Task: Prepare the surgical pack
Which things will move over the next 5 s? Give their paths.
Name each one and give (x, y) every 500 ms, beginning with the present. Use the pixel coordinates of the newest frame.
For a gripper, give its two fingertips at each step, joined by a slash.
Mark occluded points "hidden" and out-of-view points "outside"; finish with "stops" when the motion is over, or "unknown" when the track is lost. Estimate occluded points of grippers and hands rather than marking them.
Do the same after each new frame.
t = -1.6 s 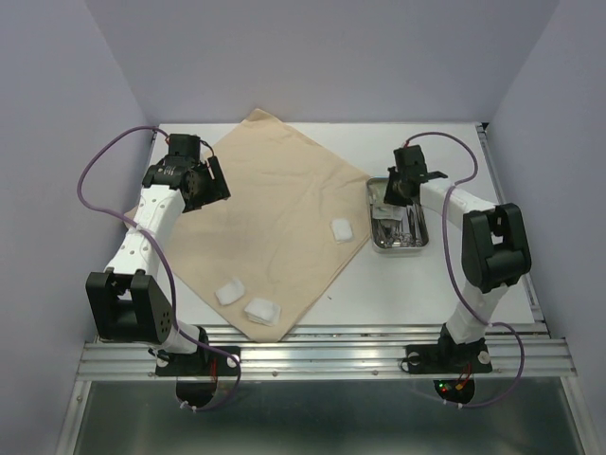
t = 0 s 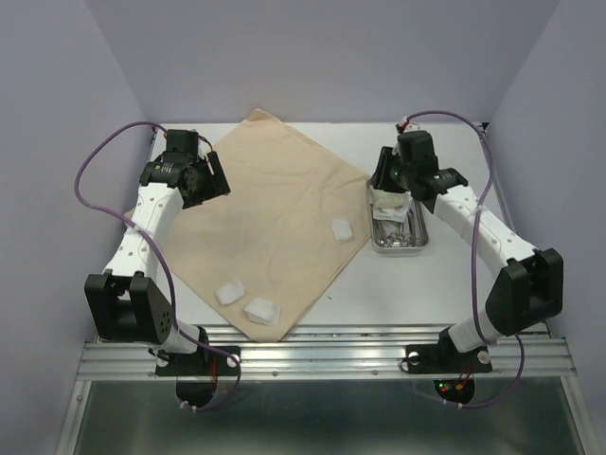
small white gauze pad: (342, 229) hidden hidden hidden hidden hidden hidden hidden (329, 228) hidden hidden
left gripper: (229, 192)/(188, 208) (229, 193)/(188, 208) (229, 193)/(188, 209) (228, 194)/(188, 210) (228, 194)/(187, 210) (228, 194)/(187, 210) (229, 209)/(188, 223) (230, 227)/(188, 241) (227, 228)/(185, 245) (216, 206)/(175, 226) (205, 193)/(166, 213)
right gripper: (372, 187)/(389, 191) (361, 202)/(375, 205) (349, 217)/(361, 218) (337, 232)/(347, 232) (327, 246)/(334, 244) (327, 239)/(335, 237) (326, 236)/(335, 234) (325, 234)/(334, 232) (315, 237)/(330, 233) (281, 258)/(300, 251) (247, 282)/(266, 274)

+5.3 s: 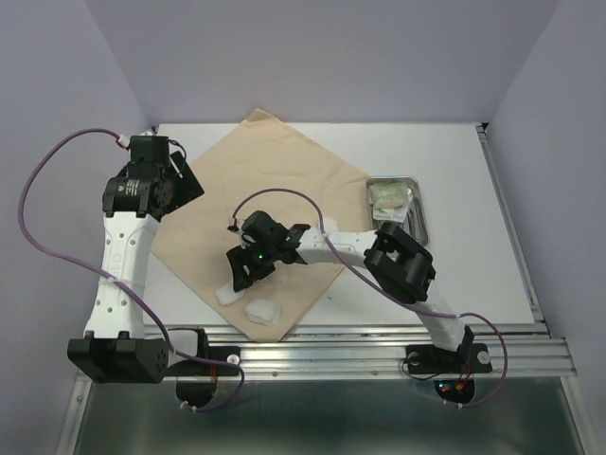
small white gauze pad: (230, 292) (231, 291) (233, 287) (274, 259) (283, 259) (284, 249) (285, 243) stops
left gripper: (203, 192)/(164, 213) (204, 196)/(165, 216) (204, 197)/(165, 218) (206, 199)/(167, 220) (208, 201)/(168, 222) stops
right gripper: (236, 290)/(253, 282) (234, 289)/(242, 285) (236, 283)/(240, 282) (276, 254)/(278, 253) (285, 254)/(288, 253) (284, 244)/(293, 237) (286, 240)/(297, 233) (293, 245)/(301, 248) (282, 240)/(301, 247) (281, 244)/(299, 251) (279, 243)/(297, 251)

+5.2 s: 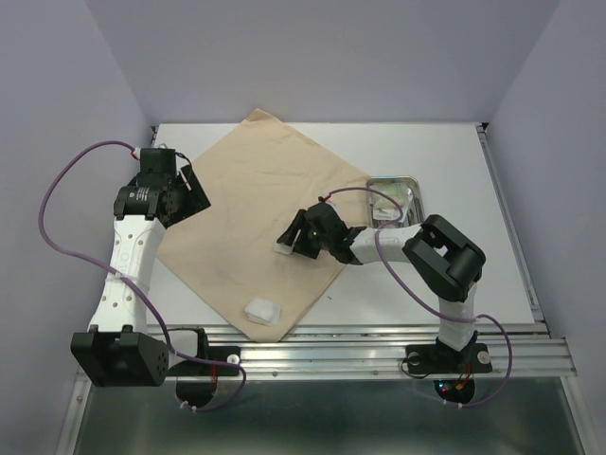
small white gauze pad: (285, 243) (285, 242) (284, 242) (284, 242) (283, 241) (300, 230) (319, 222) (323, 225) (325, 228) stops
right gripper: (277, 243)/(295, 251) (280, 242)/(295, 250) (283, 241)/(294, 250) (286, 242)/(293, 249) (287, 242)/(290, 246) (304, 229)/(307, 232) (323, 220)/(325, 222) (326, 222)/(329, 225) (329, 225)/(331, 228) (331, 227)/(333, 229) (330, 228)/(337, 230)

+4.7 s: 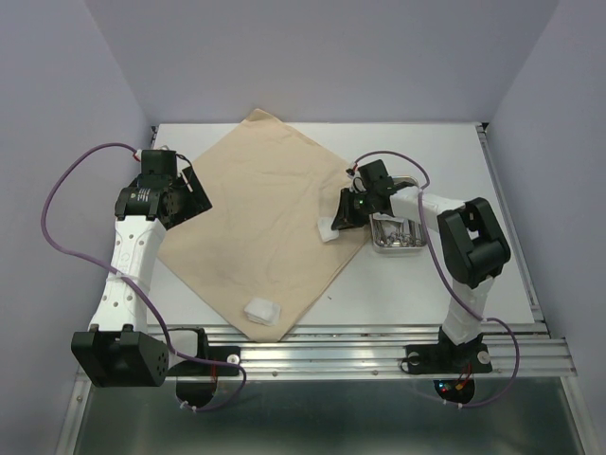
small white gauze pad: (328, 229) (328, 229) (328, 229) (328, 229) (329, 221) (339, 205) (387, 210) (382, 229) stops
small white gauze pad: (329, 228) (329, 228) (329, 228) (329, 229) (329, 222) (339, 207) (387, 212) (382, 230) stops
right gripper: (331, 227)/(335, 229) (330, 229)/(337, 231) (328, 230)/(340, 232) (329, 231)/(338, 233) (331, 223)/(335, 225) (341, 207)/(343, 209) (388, 211)/(390, 214) (383, 231)/(386, 233) (385, 234)/(388, 235) (385, 236)/(389, 238) (385, 239)/(390, 241)

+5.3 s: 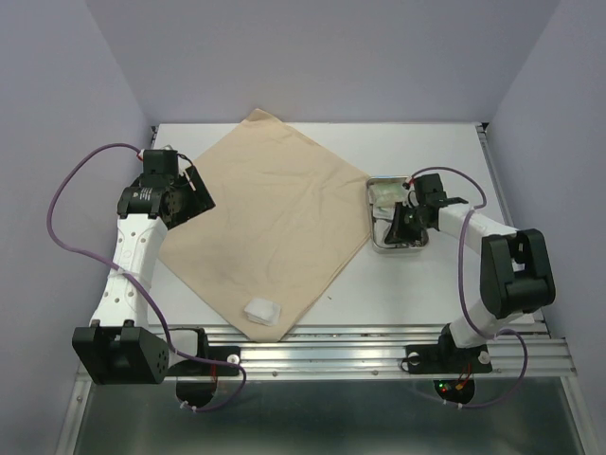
thick white gauze pad: (262, 311) (262, 311) (262, 311) (262, 311) (262, 311) (262, 311) (262, 311) (263, 310) (263, 309) (288, 245) (395, 205)
right gripper: (384, 241)/(391, 243) (382, 234)/(388, 236) (381, 228)/(386, 229) (363, 234)/(372, 236) (319, 249)/(334, 251) (277, 300)/(296, 292) (266, 309)/(283, 302) (264, 313)/(278, 306) (265, 310)/(271, 307) (289, 247)/(292, 249) (395, 204)/(398, 207)

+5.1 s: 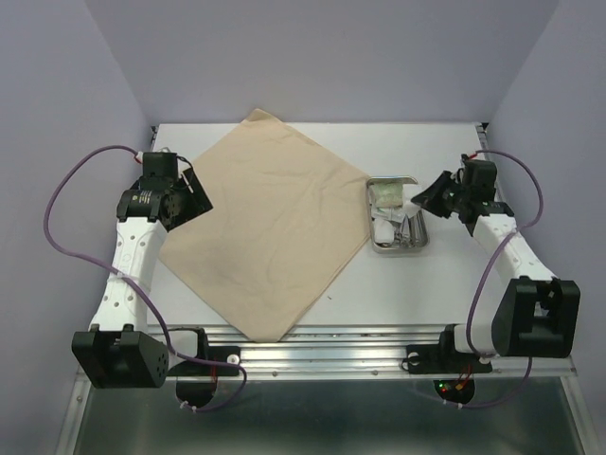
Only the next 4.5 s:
small white gauze pad: (383, 230) (383, 230) (383, 230) (383, 230) (383, 230) (383, 230) (383, 230) (382, 230) (380, 228) (369, 225)
small white gauze pad: (383, 231) (383, 231) (383, 231) (383, 231) (383, 231) (383, 231) (383, 231) (382, 231) (380, 229) (369, 226)
thick white gauze pad: (412, 201) (409, 221) (410, 225) (411, 228) (411, 228) (411, 228) (411, 228) (410, 228) (407, 226) (393, 223)
metal instrument tray: (397, 214) (397, 214) (397, 214) (397, 214) (397, 214) (397, 214) (397, 214) (395, 214) (392, 212) (377, 209)
left gripper: (212, 208)/(170, 229) (214, 207)/(171, 228) (214, 207)/(171, 228) (214, 207)/(172, 229) (215, 210)/(174, 231) (217, 213)/(175, 234) (218, 215)/(177, 236) (220, 216)/(179, 237) (250, 231)/(214, 243) (275, 233)/(241, 241)
right gripper: (411, 199)/(414, 202) (408, 220)/(411, 223) (409, 220)/(419, 227) (407, 220)/(423, 229) (391, 215)/(407, 222) (375, 210)/(390, 215) (361, 206)/(375, 209) (365, 215)/(373, 216) (364, 213)/(369, 214) (349, 209)/(355, 210)

